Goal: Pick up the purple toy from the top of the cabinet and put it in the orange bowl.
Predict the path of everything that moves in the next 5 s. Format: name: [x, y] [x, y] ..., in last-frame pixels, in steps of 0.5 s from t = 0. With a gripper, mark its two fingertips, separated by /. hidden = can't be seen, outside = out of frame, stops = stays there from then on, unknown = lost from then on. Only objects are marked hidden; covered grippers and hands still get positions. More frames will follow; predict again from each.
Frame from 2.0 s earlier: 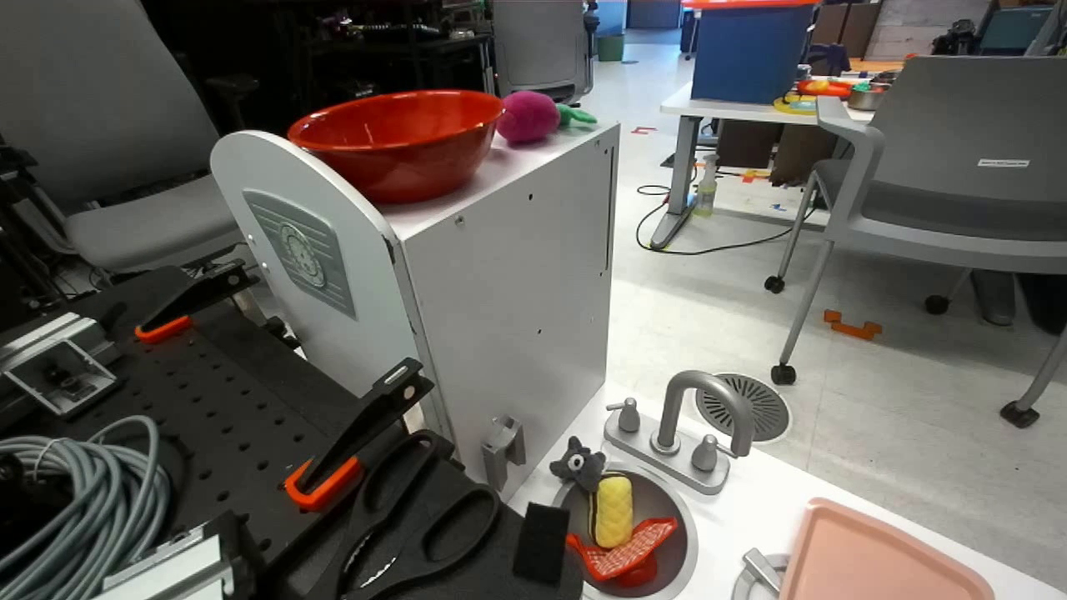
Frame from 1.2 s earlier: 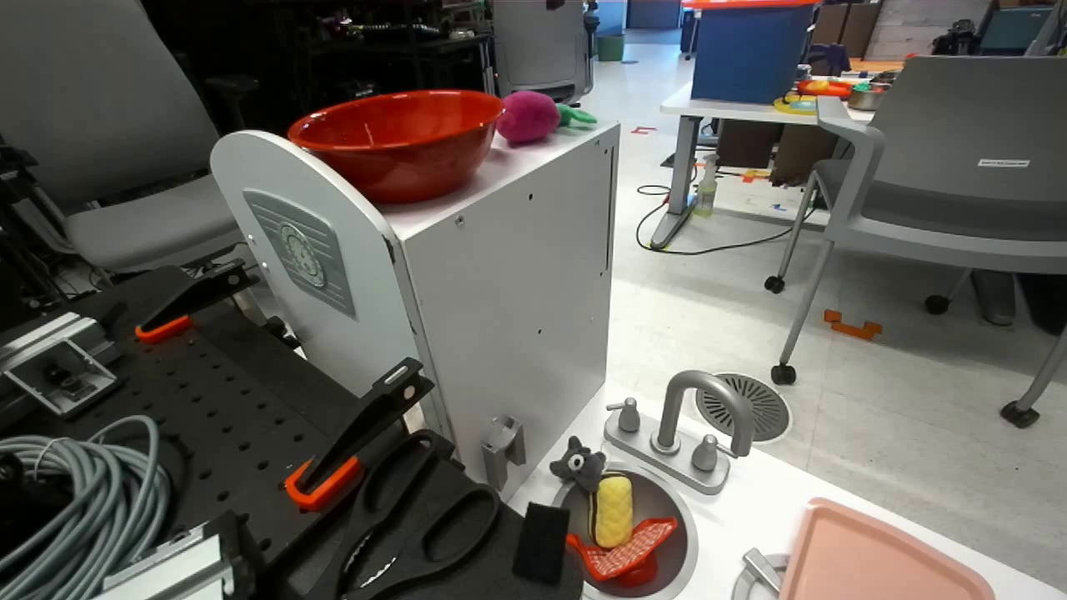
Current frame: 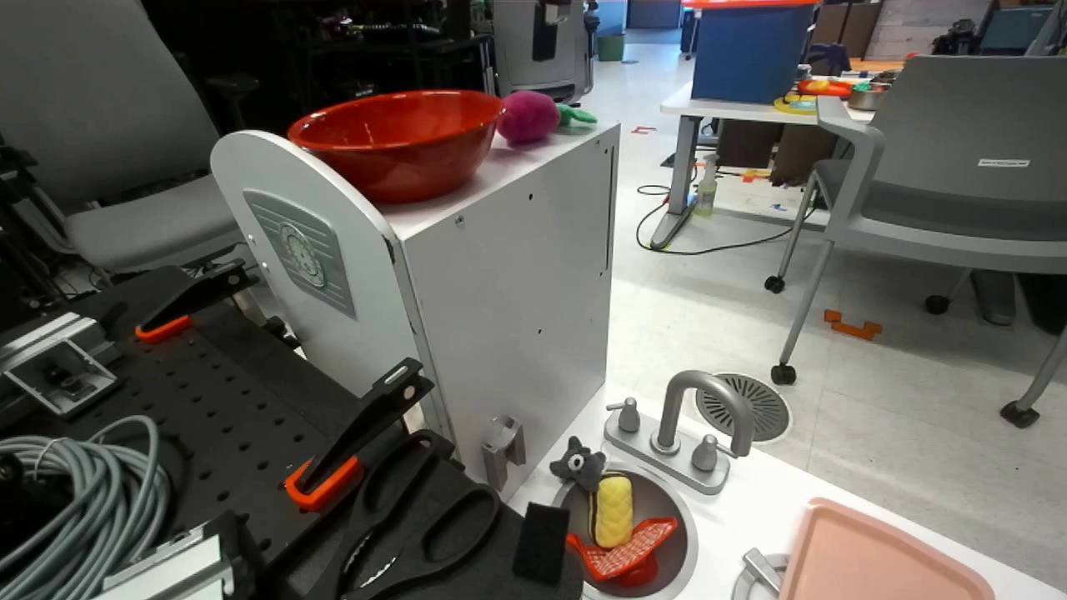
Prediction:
black robot gripper: [462, 50]/[544, 58] [466, 35]/[551, 49] [473, 15]/[560, 27] [478, 15]/[566, 23] [483, 15]/[572, 20] [468, 34]/[553, 41] [457, 50]/[541, 59] [448, 56]/[531, 66] [456, 56]/[536, 63] stops

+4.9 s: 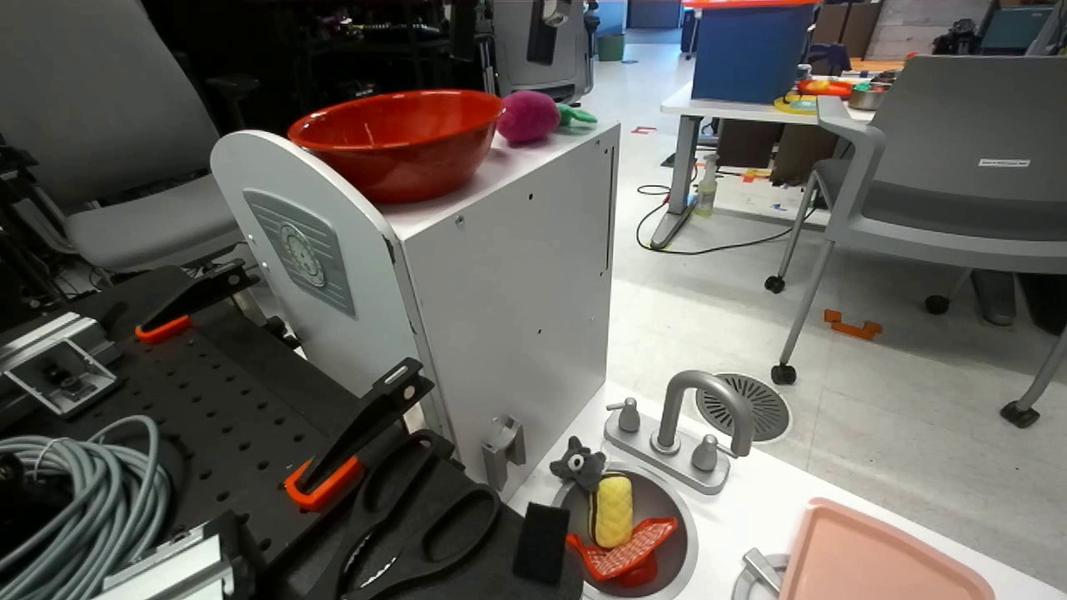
purple plush radish toy: [537, 117] [537, 117] [537, 117] [537, 117] [537, 117] [535, 117] [534, 117] [531, 116] [523, 113] [496, 80] [476, 57]
orange-red bowl: [398, 143] [398, 143] [398, 143] [398, 143] [398, 143] [398, 143] [398, 143] [398, 143] [398, 143] [382, 136] [375, 132]
black robot gripper: [462, 57]/[540, 63] [476, 56]/[555, 61] [490, 55]/[570, 59] [499, 58]/[578, 60] [485, 73]/[560, 79] [487, 86]/[546, 94] [489, 98]/[533, 109] [494, 108]/[518, 118] [493, 108]/[505, 115] [467, 77]/[476, 84] [445, 56]/[453, 62]

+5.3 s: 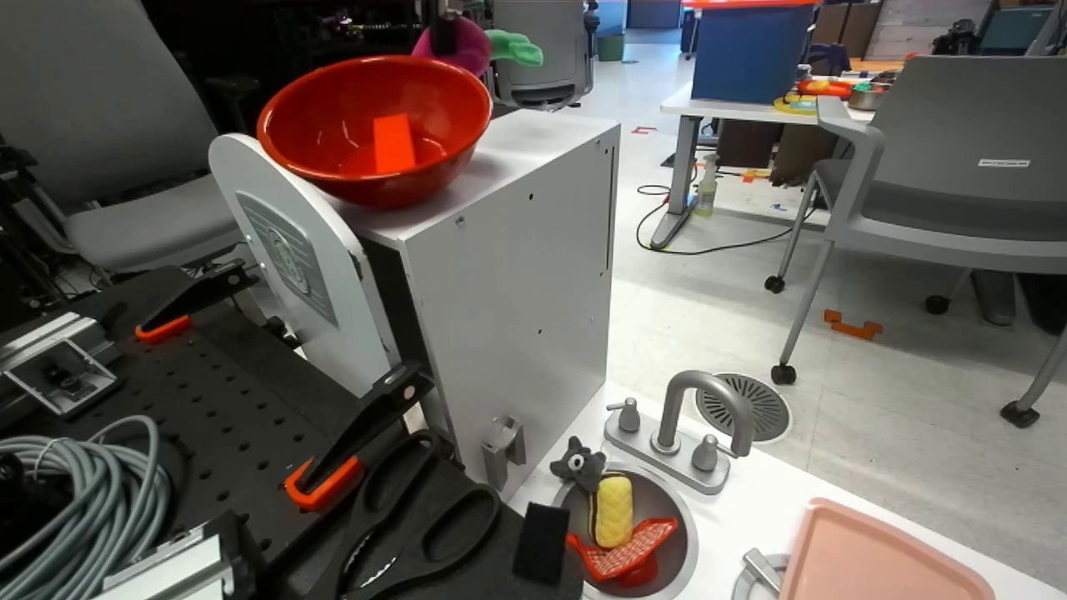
purple plush radish toy: [467, 50] [463, 58] [462, 75] [484, 74] [510, 52] [508, 25] [442, 2] [374, 8] [341, 19] [317, 20] [301, 18]
orange-red bowl: [375, 130] [384, 137] [394, 148] stops
orange block: [394, 145] [401, 152] [407, 165] [413, 168] hidden hidden hidden hidden hidden hidden hidden
black robot gripper: [435, 48]/[443, 53] [431, 57]/[440, 63] [432, 75]/[440, 82] [457, 74]/[465, 80] [482, 52]/[490, 58] [479, 25]/[487, 28] [443, 0]/[452, 2] [327, 8]/[332, 13] [305, 13]/[310, 18] [278, 14]/[282, 19] [259, 10]/[263, 15]

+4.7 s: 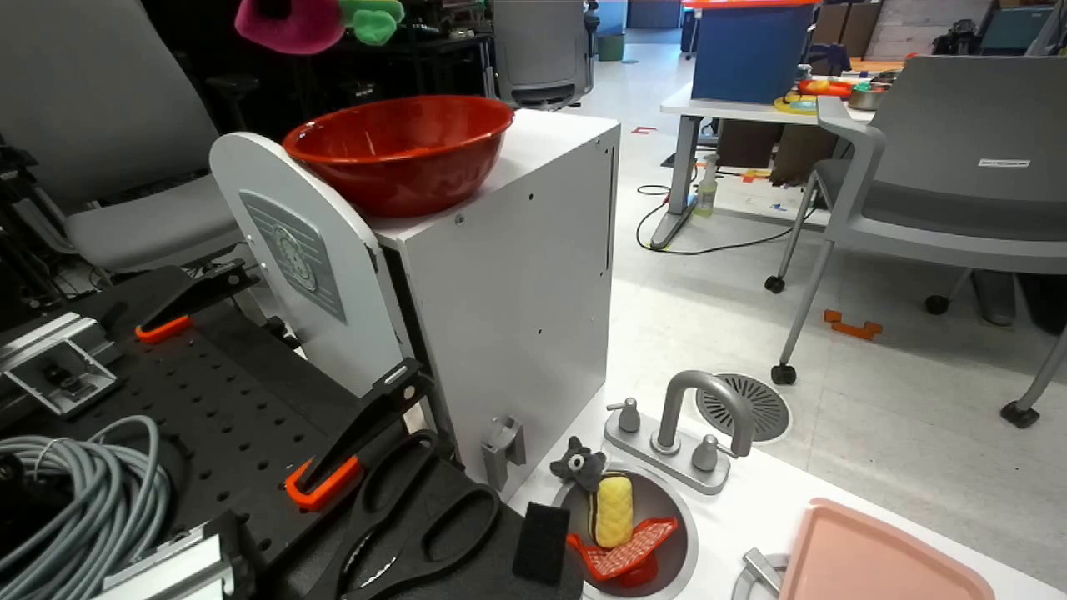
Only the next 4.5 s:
purple plush radish toy: [310, 20] [295, 16] [272, 2] [301, 10] [368, 132] stops

